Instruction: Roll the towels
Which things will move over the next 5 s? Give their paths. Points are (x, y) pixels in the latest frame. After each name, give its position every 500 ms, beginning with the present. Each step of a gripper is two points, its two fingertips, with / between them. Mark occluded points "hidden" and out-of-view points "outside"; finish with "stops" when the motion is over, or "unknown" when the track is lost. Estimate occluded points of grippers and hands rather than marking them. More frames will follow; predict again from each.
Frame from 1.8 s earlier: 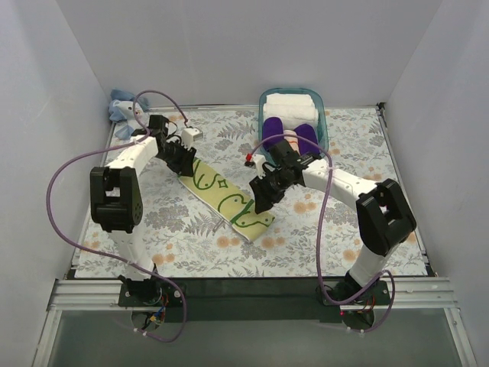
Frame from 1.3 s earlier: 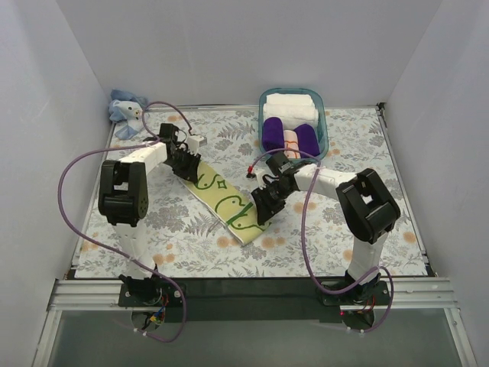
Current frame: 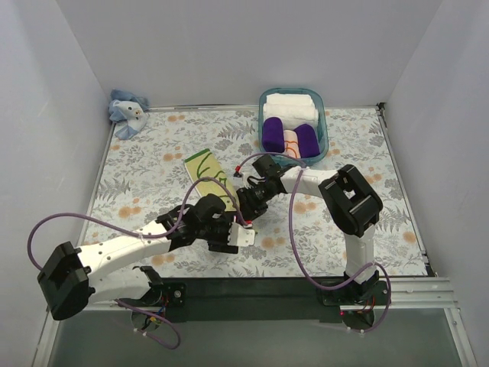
robot's left gripper: (235, 224)/(233, 243) (234, 236)/(231, 249) (228, 247)/(227, 249) (227, 238)/(226, 240) (224, 238)/(224, 239) (224, 236)/(223, 237) (222, 232)/(221, 236) (202, 207)/(202, 214) (190, 205)/(191, 224) (215, 223)/(210, 241) (217, 232)/(216, 235)
robot's right gripper: (238, 225)/(243, 223) (239, 230)/(242, 230) (244, 218)/(250, 217) (262, 211)/(268, 199) (245, 239)/(243, 218) (235, 246)/(233, 233) (231, 237)/(230, 235) (232, 238)/(232, 236) (228, 235)/(229, 234) stops

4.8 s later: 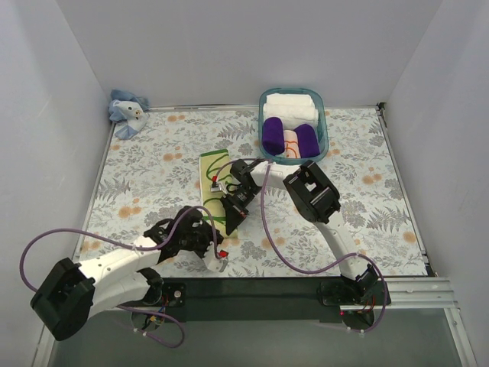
robot's left gripper: (219, 232)/(214, 242) (217, 233)/(216, 235) (215, 232)/(215, 234) (216, 228)/(216, 229) (215, 228)/(215, 228) (209, 217)/(208, 222) (188, 201)/(190, 218) (215, 217)/(210, 236) (216, 226)/(215, 230) stops
robot's right gripper: (227, 234)/(227, 234) (229, 227)/(232, 226) (253, 192)/(259, 182) (233, 233)/(231, 215) (223, 236)/(220, 222) (220, 228)/(220, 226) (222, 229)/(222, 228) (222, 231)/(222, 231) (223, 228)/(224, 228) (244, 205)/(250, 195) (229, 234)/(228, 214)

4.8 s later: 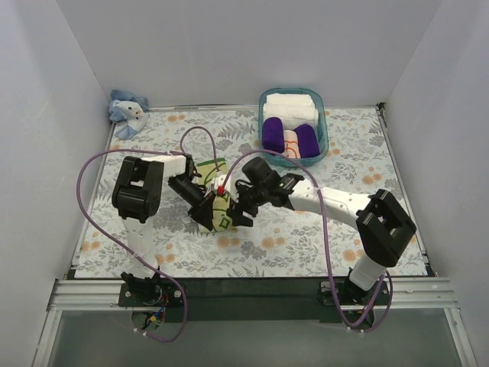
robot's left gripper: (214, 227)/(213, 229) (214, 227)/(213, 229) (200, 205)/(200, 215) (199, 210)/(199, 230) (217, 223)/(211, 241) (217, 224)/(216, 227) (217, 228)/(216, 232) (218, 221)/(217, 223) (218, 221)/(217, 222) (209, 213)/(208, 217) (190, 199)/(192, 215)
robot's right gripper: (233, 223)/(234, 204) (226, 228)/(225, 220) (225, 230)/(224, 227) (221, 227)/(221, 225) (222, 228)/(223, 228) (223, 229)/(224, 228) (243, 189)/(248, 184) (240, 208)/(244, 193) (223, 227)/(222, 213) (224, 227)/(223, 224) (223, 227)/(223, 226)

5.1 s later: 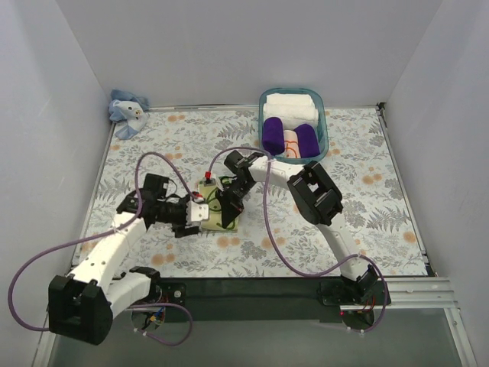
robot's left gripper: (201, 210)/(201, 230) (219, 214)/(216, 233) (215, 222)/(214, 225) (214, 223)/(214, 227) (212, 218)/(212, 221) (212, 218)/(212, 219) (212, 218)/(211, 220) (182, 186)/(185, 199) (208, 206)/(205, 232) (215, 218)/(213, 229) (215, 222)/(215, 226)
robot's right gripper: (223, 227)/(223, 225) (223, 227)/(223, 226) (222, 227)/(224, 225) (230, 211)/(236, 205) (247, 187)/(253, 172) (225, 226)/(222, 206) (220, 219)/(219, 217) (219, 220)/(218, 218) (218, 224)/(218, 223) (220, 226)/(220, 226) (226, 214)/(229, 211)

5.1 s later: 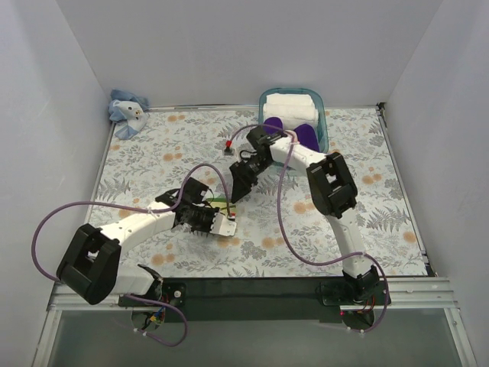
yellow towel with green pattern: (218, 215) (219, 221) (219, 221) (217, 220) (215, 217) (217, 219) (219, 222) (220, 225) (221, 228) (223, 230) (223, 232)
robot's left gripper: (215, 225)/(214, 229) (219, 225)/(218, 228) (220, 226)/(220, 227) (220, 225)/(219, 226) (199, 199)/(199, 204) (190, 194)/(193, 219) (220, 214)/(214, 234) (220, 221)/(219, 226) (224, 223)/(223, 228) (225, 232)/(224, 234) (222, 235)/(222, 236)
robot's right gripper: (232, 201)/(235, 196) (253, 183)/(256, 172) (236, 219)/(236, 201) (229, 229)/(228, 221) (226, 223)/(226, 221) (226, 224)/(226, 223) (228, 226)/(228, 226) (233, 222)/(234, 222) (254, 189)/(257, 181) (238, 230)/(239, 216) (226, 242)/(226, 225)

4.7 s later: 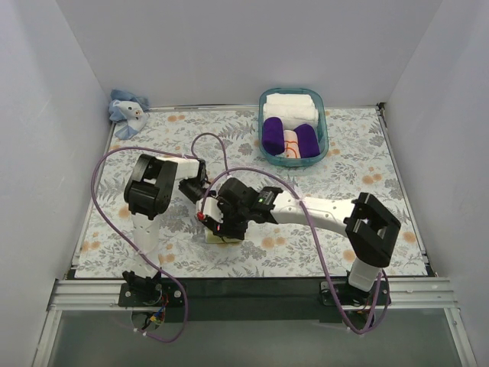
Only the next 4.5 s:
yellow towel with green pattern: (223, 231) (223, 233) (222, 235) (225, 239) (253, 180) (281, 147) (302, 135) (293, 141) stops
robot's left gripper: (223, 234)/(223, 236) (222, 234)/(221, 235) (220, 233)/(220, 233) (202, 198)/(202, 206) (189, 169)/(194, 191) (189, 162)/(198, 182) (189, 169)/(199, 189) (190, 173)/(199, 192) stops
robot's right gripper: (228, 236)/(228, 220) (226, 242)/(226, 226) (226, 240)/(225, 227) (232, 244)/(232, 233) (247, 208)/(250, 200) (302, 125)/(311, 122) (299, 141)/(308, 141) (288, 148)/(296, 148) (286, 150)/(297, 151) (287, 152)/(304, 152)

